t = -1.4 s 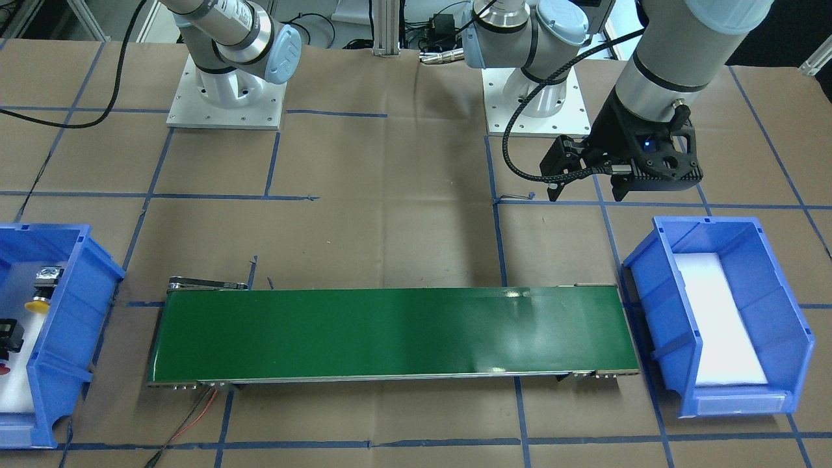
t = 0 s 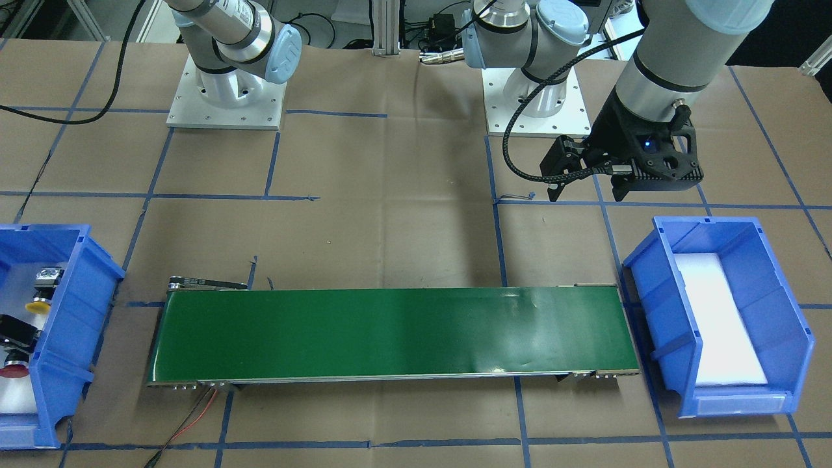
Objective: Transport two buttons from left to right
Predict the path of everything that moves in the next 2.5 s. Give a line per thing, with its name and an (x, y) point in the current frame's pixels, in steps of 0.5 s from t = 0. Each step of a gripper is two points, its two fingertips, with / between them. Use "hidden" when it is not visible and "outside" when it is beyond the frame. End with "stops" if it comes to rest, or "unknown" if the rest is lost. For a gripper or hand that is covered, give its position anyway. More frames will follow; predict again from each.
robot's right gripper: (31, 344)/outside outside (119, 265)/(45, 265) (238, 222)/(171, 216) (263, 174)/(200, 168) (261, 174)/(200, 168)

